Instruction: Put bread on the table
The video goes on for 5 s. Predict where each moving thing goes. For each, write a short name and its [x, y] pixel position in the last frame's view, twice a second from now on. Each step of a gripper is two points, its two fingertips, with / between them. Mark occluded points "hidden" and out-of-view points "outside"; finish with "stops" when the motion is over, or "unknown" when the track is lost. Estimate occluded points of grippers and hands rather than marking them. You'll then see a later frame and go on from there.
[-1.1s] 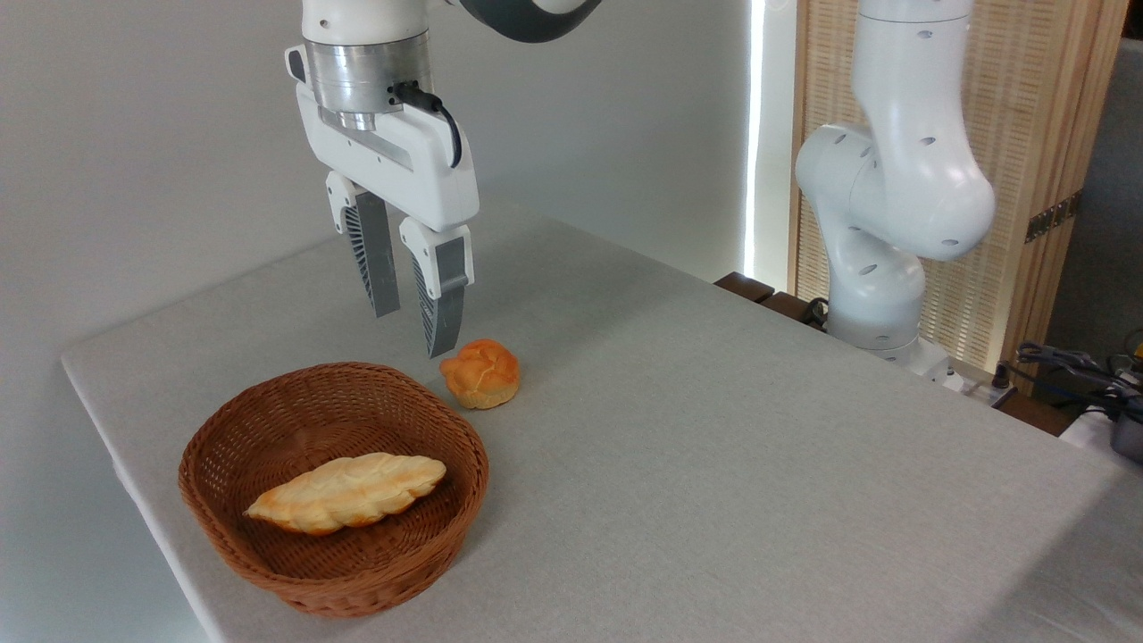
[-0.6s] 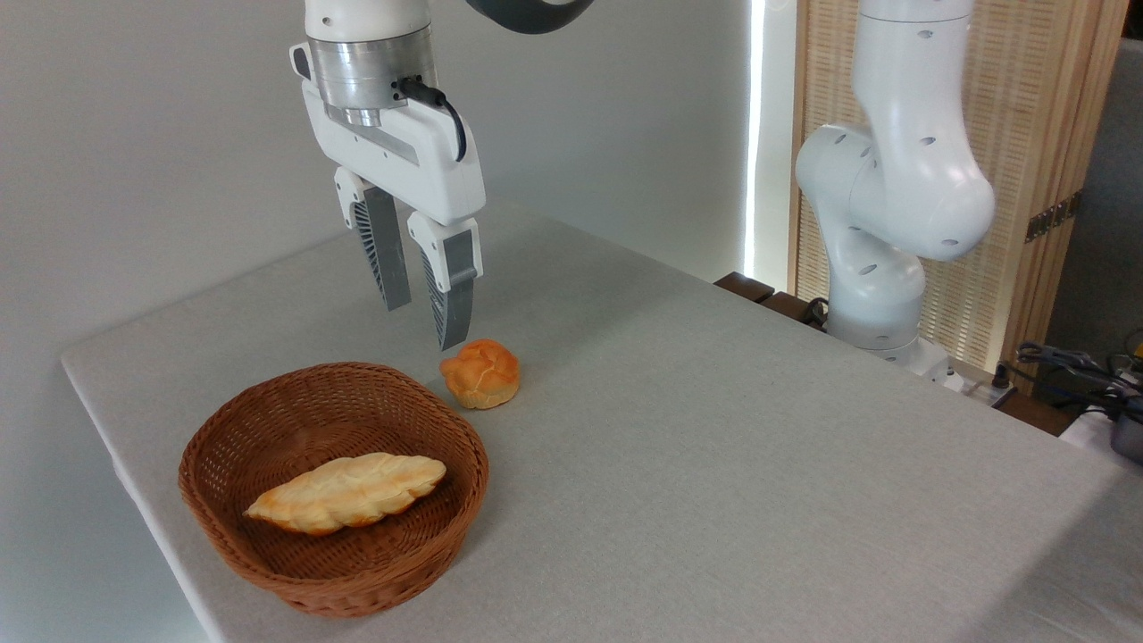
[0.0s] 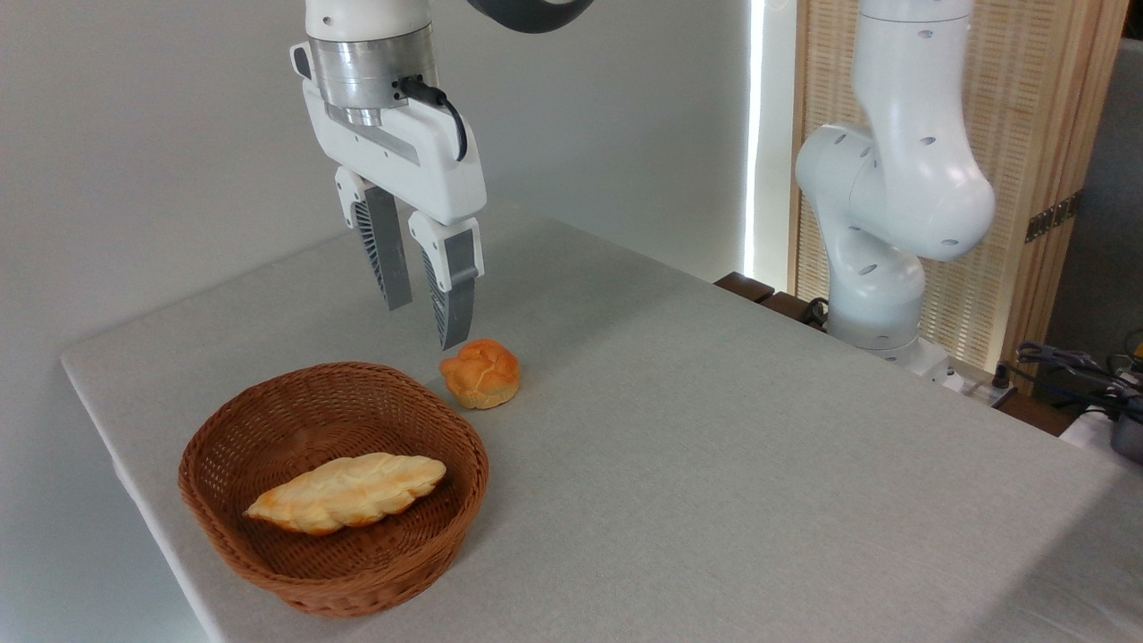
long braided bread: [346, 491] [346, 491] [346, 491] [344, 490] [339, 488] [343, 475] [377, 419] [411, 363] [447, 350] [483, 365] [519, 380]
robot gripper: [398, 307]/[452, 347] [405, 309]/[459, 348] [353, 387]/[399, 433] [339, 437]/[375, 483] [345, 460]/[370, 501] [356, 467]/[373, 504] [387, 406]/[410, 440] [418, 346]/[446, 377] [434, 317]/[466, 349] [440, 309]/[476, 345] [446, 301]/[486, 341]

